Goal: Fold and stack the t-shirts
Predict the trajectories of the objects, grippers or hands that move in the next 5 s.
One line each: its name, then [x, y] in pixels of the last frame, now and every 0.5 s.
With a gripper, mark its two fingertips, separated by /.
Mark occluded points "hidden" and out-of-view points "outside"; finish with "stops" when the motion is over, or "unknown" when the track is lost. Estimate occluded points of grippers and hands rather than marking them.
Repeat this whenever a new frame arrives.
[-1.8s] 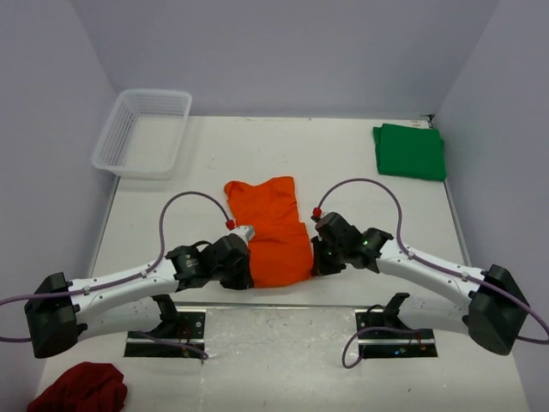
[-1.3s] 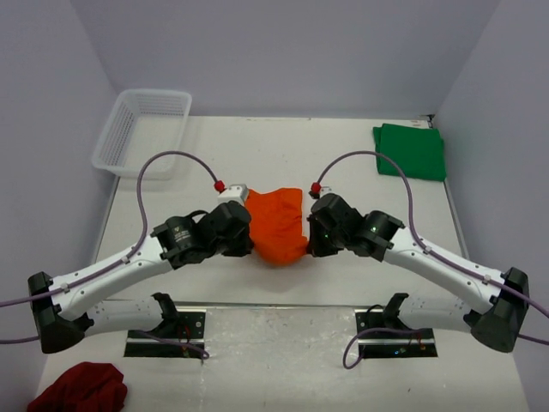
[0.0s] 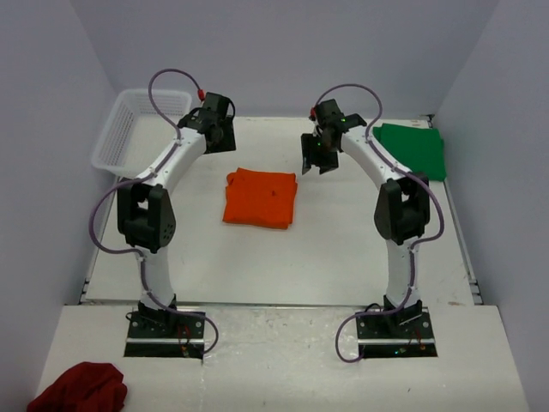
robot's left gripper: [212, 152]/[230, 150] [260, 188]/[260, 188] [254, 184]/[254, 184] [241, 194]/[241, 194] [239, 197]/[239, 197] [252, 174]/[252, 174] [260, 190]/[260, 190] [245, 204]/[245, 204] [245, 206]/[245, 206] [245, 206]/[245, 206] [248, 199]/[248, 199]
robot's right gripper: [304, 173]/[319, 173] [296, 210]/[296, 210] [277, 222]/[277, 222] [279, 230]/[279, 230] [292, 226]/[292, 226] [280, 197]/[302, 199] [278, 204]/[297, 207] [276, 207]/[294, 211] [269, 205]/[286, 210] [274, 207]/[279, 209] [283, 201]/[283, 201]

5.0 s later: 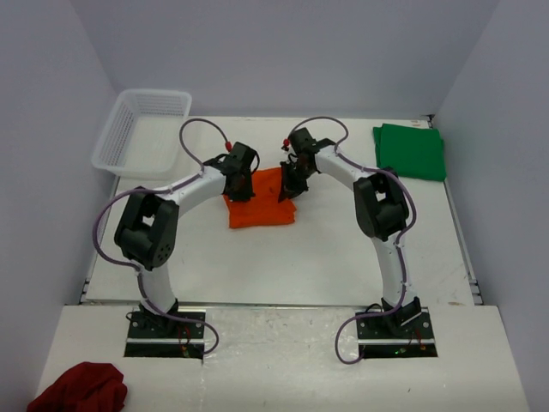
orange t-shirt: [260, 198] [287, 180] [323, 163] [352, 154] [367, 148] [382, 140] [389, 137] [395, 141] [400, 147] [406, 149] [408, 150]
robot's left gripper: [248, 200]/[248, 200] [258, 185]/[258, 185] [261, 201]/[261, 201] [261, 206]/[261, 206] [263, 208]/[263, 208] [264, 208]/[264, 208] [264, 208]/[264, 208] [264, 209]/[264, 209] [264, 215]/[264, 215] [264, 215]/[264, 215] [258, 213]/[258, 213]
robot's right gripper: [282, 201]/[282, 201] [307, 178]/[307, 178] [345, 158]/[345, 158] [374, 147]/[374, 147] [385, 134]/[385, 134] [395, 128]/[395, 128] [401, 125]/[401, 125] [411, 132]/[411, 132] [418, 144]/[418, 144] [424, 147]/[429, 147] [406, 121]/[433, 119]

